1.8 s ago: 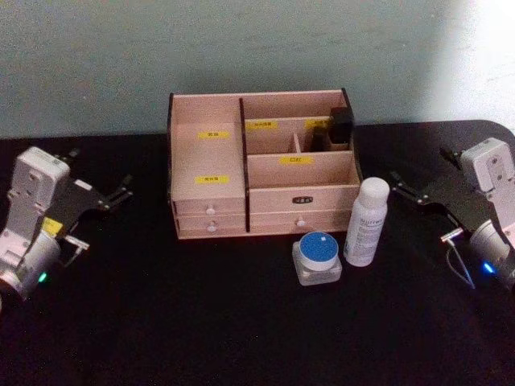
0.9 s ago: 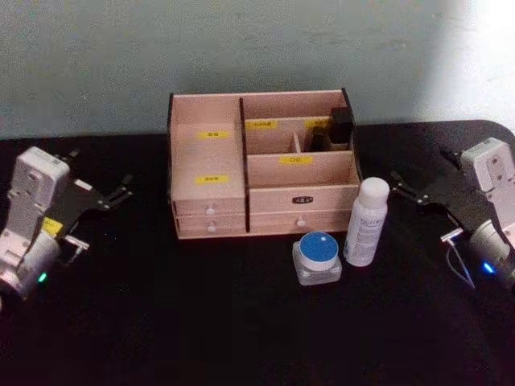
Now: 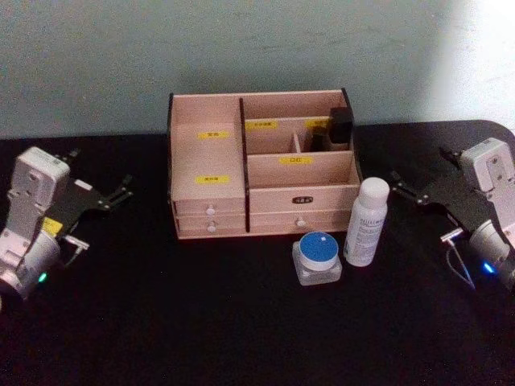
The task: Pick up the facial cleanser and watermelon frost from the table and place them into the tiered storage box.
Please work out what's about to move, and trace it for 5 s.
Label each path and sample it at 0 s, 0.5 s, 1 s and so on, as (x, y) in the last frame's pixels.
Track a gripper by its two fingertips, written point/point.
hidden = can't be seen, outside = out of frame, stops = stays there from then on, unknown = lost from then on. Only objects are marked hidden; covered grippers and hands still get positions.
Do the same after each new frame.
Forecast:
white spray bottle: (367, 223) (367, 223) (367, 223) (367, 223) (367, 223) (367, 223) (368, 222) (368, 221) (369, 221) (374, 198) (358, 159)
robot's right gripper: (397, 173)/(443, 147) (398, 185)/(445, 158) (399, 224)/(444, 196) (370, 232)/(412, 205) (353, 218)/(394, 191) (346, 211)/(387, 188) (342, 216)/(382, 192) (345, 213)/(379, 193) (350, 210)/(374, 196) (355, 197)/(379, 181) (341, 152)/(365, 135)

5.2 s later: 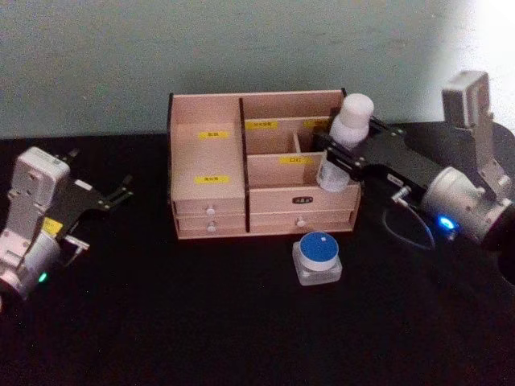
white spray bottle: (345, 142) (320, 110) (302, 97) (292, 99) (287, 104) (282, 109) (280, 120) (280, 125) (278, 129) stops
robot's right gripper: (327, 136)/(351, 119) (298, 101)/(321, 84) (282, 85)/(304, 69) (273, 89)/(295, 74) (269, 98)/(290, 83) (264, 101)/(285, 86) (261, 113)/(281, 97) (262, 117)/(282, 101) (259, 120)/(286, 99) (256, 122)/(290, 97) (262, 125)/(296, 98)

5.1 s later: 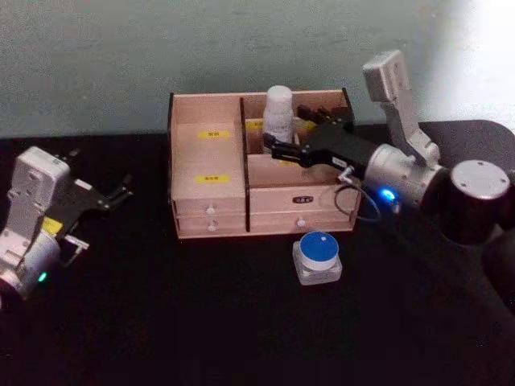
clear jar with blue lid: (317, 259) (317, 259) (317, 259) (317, 259) (317, 259) (317, 259) (317, 259) (317, 259) (313, 250) (303, 230) (282, 193)
robot's right gripper: (266, 133)/(299, 106) (284, 171)/(316, 139) (296, 219)/(324, 183) (310, 249)/(336, 212) (313, 266)/(339, 228) (310, 267)/(337, 231) (308, 267)/(334, 231) (310, 264)/(332, 234) (312, 261)/(330, 235) (302, 239)/(320, 212) (281, 200)/(298, 171)

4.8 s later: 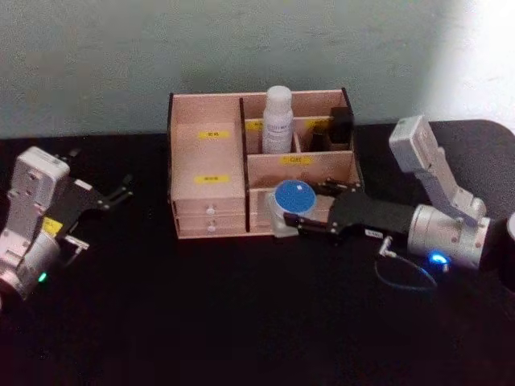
clear jar with blue lid: (291, 209) (267, 170) (239, 143) (223, 143) (213, 146) (212, 151) (212, 154) stops
robot's right gripper: (289, 216)/(307, 187) (264, 176)/(282, 147) (236, 148)/(253, 120) (212, 145)/(229, 118) (206, 148)/(224, 123) (205, 156)/(223, 131) (205, 156)/(223, 129) (202, 161)/(227, 125) (202, 134)/(228, 97) (249, 86)/(284, 51) (337, 82)/(381, 56)

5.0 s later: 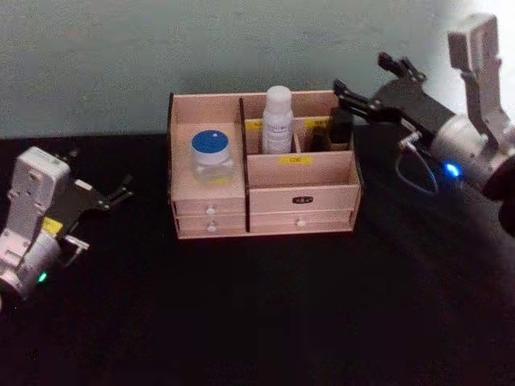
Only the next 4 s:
robot's right gripper: (337, 82)/(381, 56) (379, 125)/(427, 108) (382, 164)/(428, 149) (379, 170)/(424, 156) stops

